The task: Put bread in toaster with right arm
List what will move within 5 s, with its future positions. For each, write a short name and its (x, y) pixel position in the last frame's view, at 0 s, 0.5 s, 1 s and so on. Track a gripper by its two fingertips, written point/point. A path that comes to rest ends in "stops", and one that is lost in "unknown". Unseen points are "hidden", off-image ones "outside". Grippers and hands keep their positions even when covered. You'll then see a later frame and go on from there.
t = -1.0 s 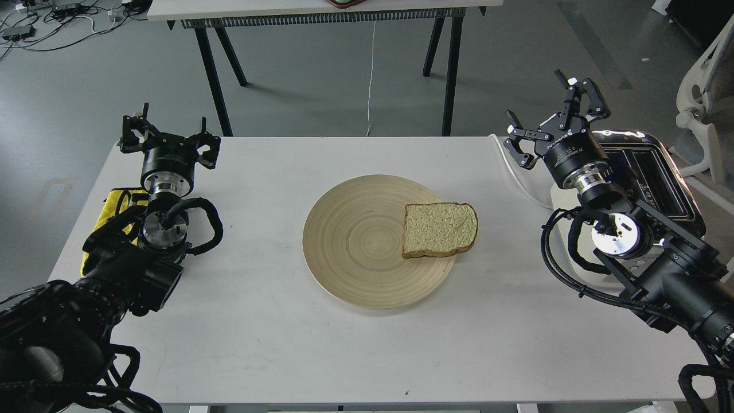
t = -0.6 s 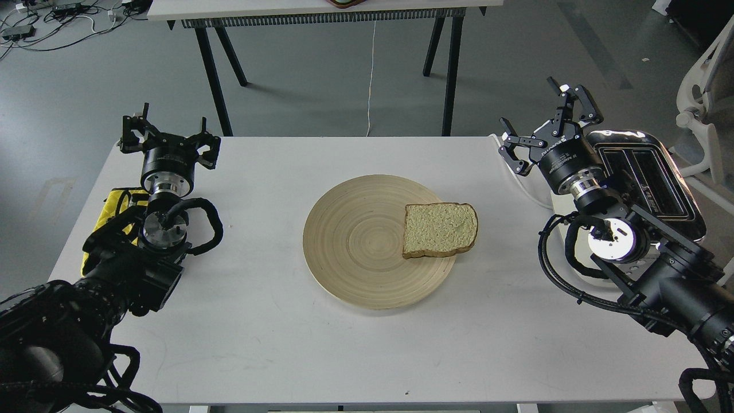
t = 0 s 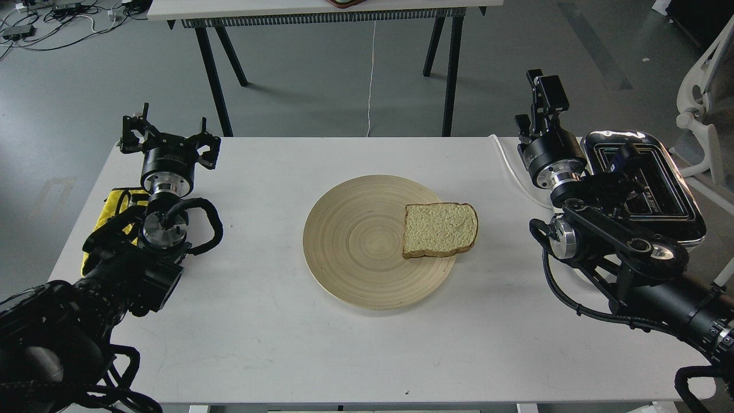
slice of bread: (439, 229) (439, 229) (439, 229) (436, 228) (453, 195) (572, 61) (699, 86) (681, 135) (662, 153) (642, 165) (626, 177)
robot's right gripper: (526, 82)/(519, 121) (501, 172)/(501, 205) (477, 202)/(481, 233) (466, 221)/(466, 223) (475, 188)/(475, 188) outside outside (722, 110)/(722, 110) (689, 125)/(689, 125) (657, 148)/(664, 151) (637, 133)/(668, 149)

